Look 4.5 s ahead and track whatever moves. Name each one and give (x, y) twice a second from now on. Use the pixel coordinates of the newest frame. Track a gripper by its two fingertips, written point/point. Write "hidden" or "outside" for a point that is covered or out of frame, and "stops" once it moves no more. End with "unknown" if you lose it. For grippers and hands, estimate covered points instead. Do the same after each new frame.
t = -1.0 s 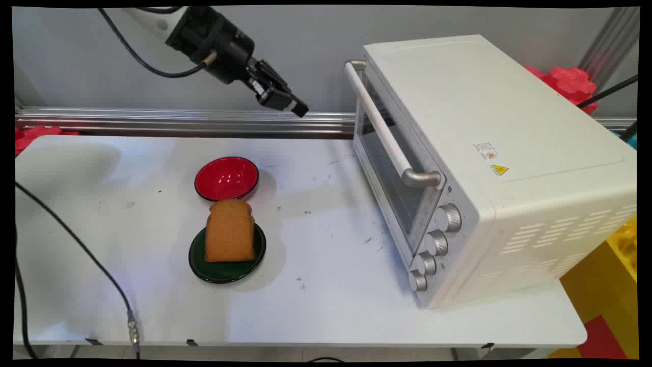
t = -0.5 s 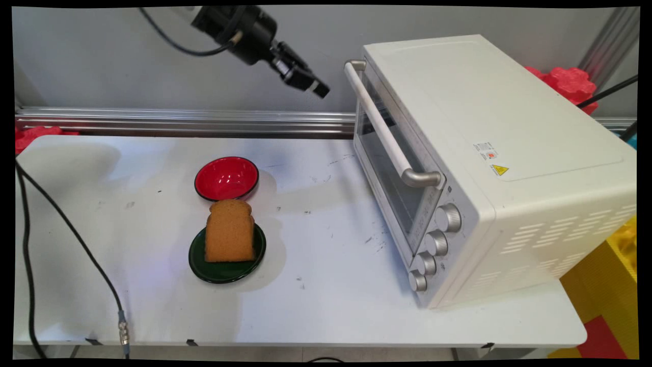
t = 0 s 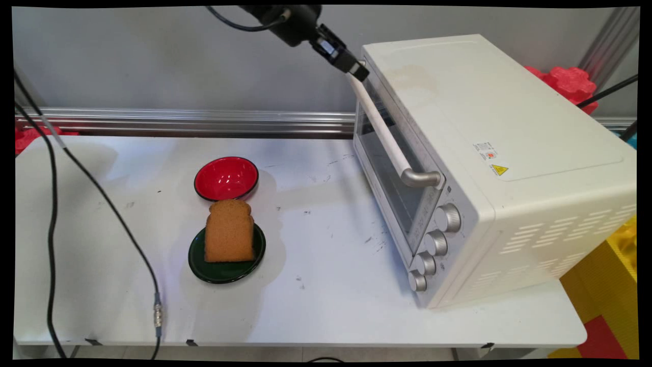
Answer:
toaster oven glass door with handle: (393, 159) (393, 159) (393, 159) (393, 159) (388, 160) (373, 165) (359, 171) (347, 177) (340, 183) (336, 187)
black robot gripper: (363, 80)/(367, 73) (380, 91)/(384, 85) (390, 102)/(394, 96) (392, 114)/(396, 108) (380, 124)/(385, 118) (354, 137)/(359, 130) (334, 149)/(338, 143) (316, 163)/(320, 156) (305, 175)/(309, 169) (301, 181)/(305, 174)

